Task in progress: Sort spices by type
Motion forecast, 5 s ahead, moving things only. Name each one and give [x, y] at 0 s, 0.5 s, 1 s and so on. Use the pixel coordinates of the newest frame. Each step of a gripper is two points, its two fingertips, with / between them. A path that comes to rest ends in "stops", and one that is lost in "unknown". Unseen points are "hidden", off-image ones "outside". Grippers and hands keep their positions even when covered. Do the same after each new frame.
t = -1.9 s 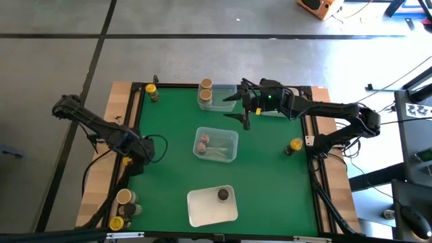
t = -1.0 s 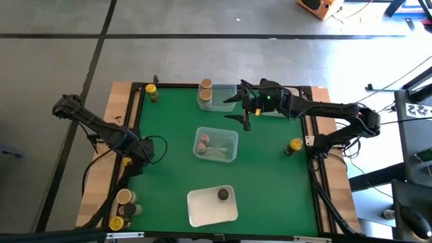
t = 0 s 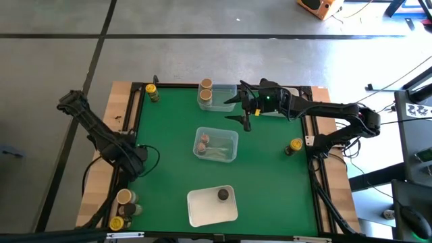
robot's left gripper: [133, 153]/[133, 170] [138, 158]/[137, 175] [138, 156]/[138, 174] [136, 160]/[132, 176] [135, 160]/[129, 173] [134, 159]/[129, 169] [133, 158]/[131, 166] [146, 158]/[148, 166] [154, 155]/[156, 163] [171, 155]/[173, 163] [181, 157]/[182, 165]
robot's right gripper: [224, 117]/[224, 103] [224, 117]/[224, 103] [224, 117]/[224, 103] [225, 117]/[224, 104] [224, 117]/[224, 104] [224, 117]/[224, 104] [224, 117]/[224, 104] [222, 124]/[221, 112] [217, 147]/[215, 136] [209, 156]/[208, 150] [199, 154]/[198, 148]

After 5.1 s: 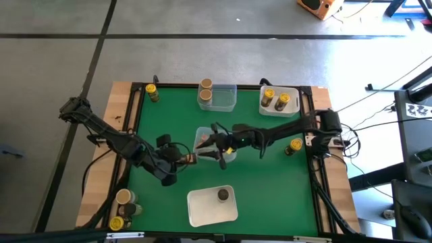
yellow-lidded spice jar: [186, 159] [187, 159] [184, 157] [165, 158] [153, 162] [154, 163] [157, 163] [160, 163] [159, 163] hidden [159, 163]
robot's left gripper: [182, 156]/[183, 165] [184, 155]/[185, 164] [180, 155]/[182, 163] [160, 155]/[162, 162] [152, 158]/[155, 165] [157, 159]/[160, 168] [161, 159]/[163, 169] [167, 156]/[170, 169] [165, 147]/[169, 160] [160, 151]/[164, 166] [157, 152]/[161, 169]

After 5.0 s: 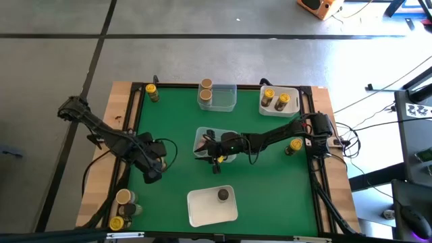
yellow-lidded spice jar: [159, 163] [159, 163] [159, 163] [160, 162] [160, 161] [163, 161] [171, 160] [186, 161] [198, 163] stops
robot's left gripper: [157, 152]/[161, 169] [150, 150]/[155, 167] [146, 157]/[152, 172] [150, 158]/[156, 173] [158, 156]/[164, 170] [162, 157]/[166, 167] [171, 160]/[173, 169] [192, 159]/[193, 169] [201, 160]/[202, 169] [200, 161]/[202, 174] [195, 159]/[196, 173]
robot's right gripper: [195, 158]/[194, 152] [195, 158]/[194, 152] [195, 158]/[194, 152] [195, 158]/[194, 152] [195, 158]/[194, 152] [194, 157]/[194, 151] [206, 160]/[205, 153] [223, 154]/[222, 148] [216, 157]/[215, 151] [215, 158]/[214, 151] [213, 158]/[211, 148]

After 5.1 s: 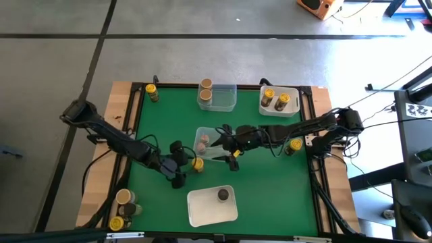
yellow-lidded spice jar: [198, 165] [198, 165] [198, 165] [198, 165] [198, 166] [197, 166] [197, 166] [198, 166] [207, 159] [232, 136] [253, 114]
robot's left gripper: [194, 160]/[195, 173] [186, 161]/[188, 175] [187, 157]/[189, 170] [189, 157]/[190, 170] [189, 154]/[191, 167] [189, 151]/[192, 163] [189, 151]/[192, 163] [190, 151]/[193, 164] [188, 154]/[190, 168] stops
robot's right gripper: [212, 159]/[210, 147] [204, 172]/[201, 156] [196, 167]/[196, 152] [195, 167]/[195, 152] [193, 169]/[193, 154] [194, 173]/[193, 158] [194, 171]/[194, 156] [193, 171]/[192, 160] [198, 173]/[197, 161] [226, 138]/[229, 127] [252, 107]/[259, 99]

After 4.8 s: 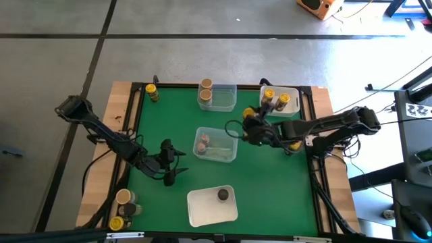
yellow-lidded spice jar: [249, 116] [259, 112] [267, 108] [266, 109] [267, 107] stops
robot's left gripper: [186, 156]/[188, 169] [186, 154]/[188, 168] [186, 154]/[189, 167] [187, 154]/[189, 167] [188, 154]/[190, 169] [193, 157]/[192, 173] [173, 177]/[170, 193] [157, 199]/[154, 216] [139, 206]/[134, 222] [135, 203]/[127, 218] [133, 203]/[128, 213]
robot's right gripper: [244, 115]/[250, 106] [262, 98]/[270, 92] [262, 99]/[271, 96] [261, 103]/[270, 99] [256, 101]/[270, 94] [246, 107]/[251, 94] [242, 113]/[245, 95] [228, 125]/[227, 106] stops

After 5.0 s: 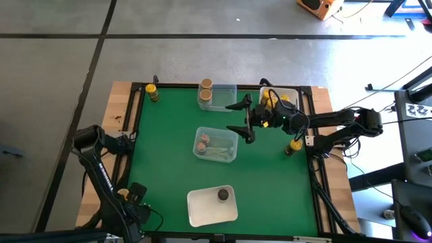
black-lidded spice jar: hidden hidden hidden hidden [184, 190] [191, 191] [205, 192] [209, 192] hidden hidden hidden
robot's left gripper: [133, 203]/[128, 213] [139, 201]/[136, 211] [143, 199]/[141, 209] [147, 191]/[146, 202] [169, 183]/[170, 193] [186, 187]/[186, 198] [200, 187]/[200, 197] [201, 188]/[200, 198] [204, 184]/[202, 193] [206, 183]/[204, 196] [206, 183]/[203, 198]

